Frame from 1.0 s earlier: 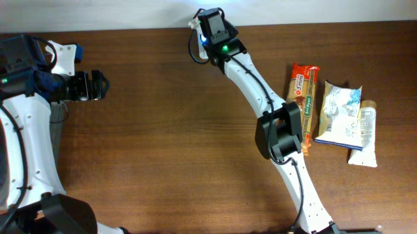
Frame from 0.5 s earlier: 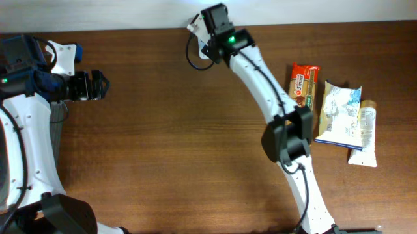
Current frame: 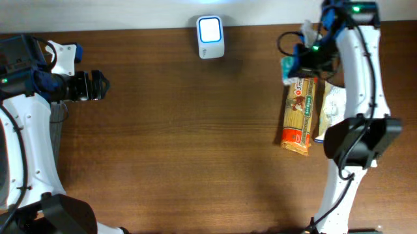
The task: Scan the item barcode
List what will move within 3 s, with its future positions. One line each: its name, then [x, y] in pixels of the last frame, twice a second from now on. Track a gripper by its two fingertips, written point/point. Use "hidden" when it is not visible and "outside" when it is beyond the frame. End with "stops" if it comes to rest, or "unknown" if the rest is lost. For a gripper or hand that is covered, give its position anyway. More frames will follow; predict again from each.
small teal and white packet: [290, 70] [312, 114] [316, 123] stops
left gripper: [106, 80]/[106, 89] [106, 80]/[106, 89] [106, 80]/[106, 89] [107, 80]/[107, 89] [107, 80]/[107, 89] [102, 102]/[127, 109] [101, 134]/[142, 137]
right gripper: [293, 77]/[291, 60] [309, 84]/[311, 65] [299, 92]/[299, 67] [290, 126]/[320, 113] [286, 141]/[325, 134] [285, 144]/[323, 136] [285, 144]/[323, 136]

